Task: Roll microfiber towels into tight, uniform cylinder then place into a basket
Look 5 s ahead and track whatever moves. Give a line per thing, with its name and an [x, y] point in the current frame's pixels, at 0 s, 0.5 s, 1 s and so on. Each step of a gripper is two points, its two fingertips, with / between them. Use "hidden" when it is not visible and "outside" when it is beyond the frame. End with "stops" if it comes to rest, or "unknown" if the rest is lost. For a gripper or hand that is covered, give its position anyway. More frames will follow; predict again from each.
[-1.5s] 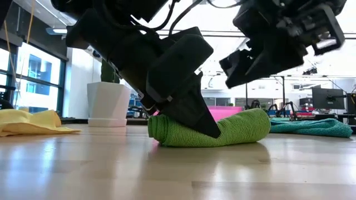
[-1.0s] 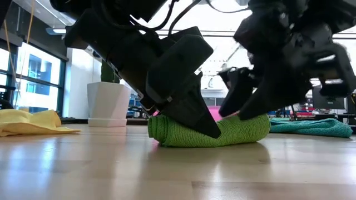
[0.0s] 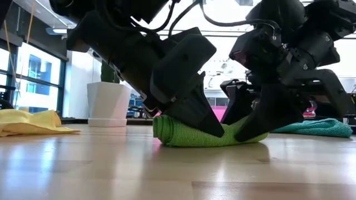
rolled green towel: [211, 130] [212, 130] [212, 130] [218, 130] [221, 125] [218, 118] [215, 110] [218, 110] [221, 114] [221, 115] [218, 114]
robot's left gripper: [211, 130]/[222, 130] [211, 131]/[222, 130] [212, 130]/[223, 129] [213, 125]/[226, 123] [200, 81]/[209, 73] [185, 26]/[192, 16] [176, 29]/[182, 20] [167, 35]/[173, 27] [164, 36]/[170, 28] stops
robot's right gripper: [237, 144]/[221, 137] [229, 130]/[213, 122] [234, 146]/[218, 139] [241, 154]/[239, 153] [260, 132]/[258, 132] [220, 91]/[221, 91] [207, 99]/[209, 99] [218, 106]/[220, 106] [217, 113]/[219, 113] [213, 114]/[220, 114] [209, 111]/[218, 110]

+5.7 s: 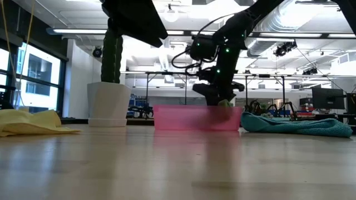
rolled green towel: [213, 116] [206, 116] [204, 117] [203, 119] stops
light green microfiber towel: hidden hidden hidden hidden hidden hidden hidden hidden hidden [344, 139] [311, 133]
robot's left gripper: [163, 37]/[168, 29] [163, 37]/[168, 29] [163, 37]/[168, 29] [163, 37]/[168, 29] [163, 38]/[168, 30] [163, 37]/[168, 30] [163, 37]/[168, 29] [163, 37]/[168, 29] [161, 33]/[166, 24] [159, 36]/[164, 26] [161, 47]/[167, 37]
robot's right gripper: [208, 112]/[215, 110] [202, 110]/[208, 108] [206, 110]/[208, 106] [199, 107]/[200, 103] [198, 108]/[198, 103] [225, 86]/[226, 83] [283, 66]/[284, 72] outside outside outside [274, 116]/[274, 125]

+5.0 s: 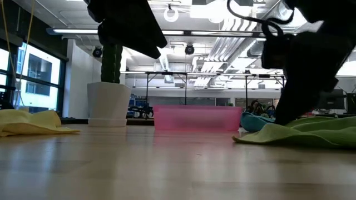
light green microfiber towel: [311, 133] [314, 134] [304, 133] [291, 133] [281, 132] [281, 132] [281, 132] [281, 132] [282, 132] [283, 132] [271, 128]
robot's left gripper: [161, 47]/[167, 37] [162, 45]/[168, 34] [164, 40]/[170, 28] [163, 40]/[169, 28] [163, 88]/[173, 82] [164, 102]/[174, 98] [162, 110]/[173, 106] [165, 123]/[177, 121] [182, 136]/[197, 131] [180, 139]/[188, 137] [181, 138]/[181, 138]
robot's right gripper: [274, 116]/[274, 125] [347, 126]/[335, 130] [278, 152]/[273, 147] [223, 95]/[221, 104] [265, 88]/[270, 95] [271, 125]/[278, 124] [275, 129]/[280, 128] [277, 128]/[277, 128] [274, 128]/[274, 127] [273, 127]/[273, 127] [271, 127]/[272, 127]

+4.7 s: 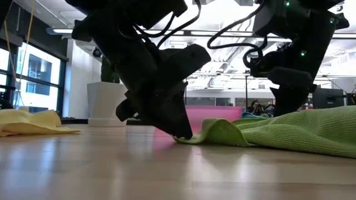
light green microfiber towel: [283, 132] [264, 124] [245, 117] [182, 61] [180, 68] [185, 68] [181, 67] [191, 85] [186, 109] [186, 120] [189, 126]
robot's left gripper: [180, 140]/[184, 139] [177, 128]/[177, 128] [153, 63]/[153, 63] outside outside outside outside [109, 8]/[109, 8] [89, 32]/[89, 32] [110, 71]/[110, 71] [120, 92]/[120, 92]
robot's right gripper: [272, 127]/[273, 127] [269, 126]/[269, 126] [249, 83]/[249, 83] outside outside [249, 8]/[249, 8] [242, 13]/[242, 13] [300, 51]/[300, 51] [300, 79]/[300, 79] [255, 91]/[255, 91] [249, 96]/[249, 96]

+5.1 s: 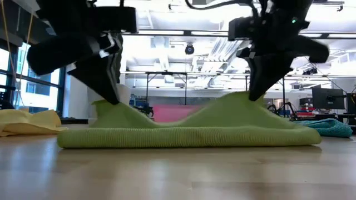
light green microfiber towel: [189, 127] [186, 129] [186, 129] [184, 133] [185, 134] [189, 136] [189, 136] [189, 136] [191, 136] [193, 136] [200, 135]
robot's left gripper: [118, 95]/[118, 95] [115, 94]/[115, 94] [119, 94]/[119, 94] [119, 95]/[119, 95] [116, 102]/[115, 102] [119, 98]/[118, 101] [132, 107]/[133, 107] [120, 136]/[120, 140] [120, 138]/[121, 141] [121, 137]/[121, 141] [131, 127]/[129, 133]
robot's right gripper: [249, 100]/[249, 100] [249, 118]/[249, 118] [250, 119]/[250, 118] [248, 105]/[244, 102] [244, 117]/[242, 114] [246, 123]/[243, 120] [247, 124]/[245, 122] [256, 126]/[254, 123] [242, 137]/[242, 135] [244, 133]/[244, 130] [255, 132]/[253, 130]

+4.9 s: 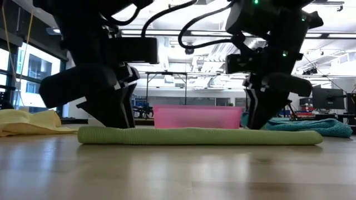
light green microfiber towel: [199, 136] [205, 134] [205, 134] [203, 135] [200, 136] [199, 136] [195, 138] [195, 138] [188, 139] [181, 139] [176, 139]
robot's left gripper: [132, 128]/[129, 134] [144, 118]/[141, 124] [165, 94]/[167, 96] [170, 116]/[173, 118] [163, 103]/[164, 103] [190, 74]/[193, 70] [187, 30]/[190, 18] [183, 28]/[184, 17] [177, 24]/[179, 9] [148, 20]/outside [134, 87]/[131, 83]
robot's right gripper: [251, 130]/[248, 127] [245, 122]/[242, 122] [255, 120]/[251, 117] [273, 137]/[268, 134] [239, 111]/[235, 114] [279, 137]/[272, 134] [226, 142]/[222, 141] [244, 117]/[236, 117] [234, 142]/[227, 140] [195, 122]/[191, 123] [246, 54]/[236, 58]

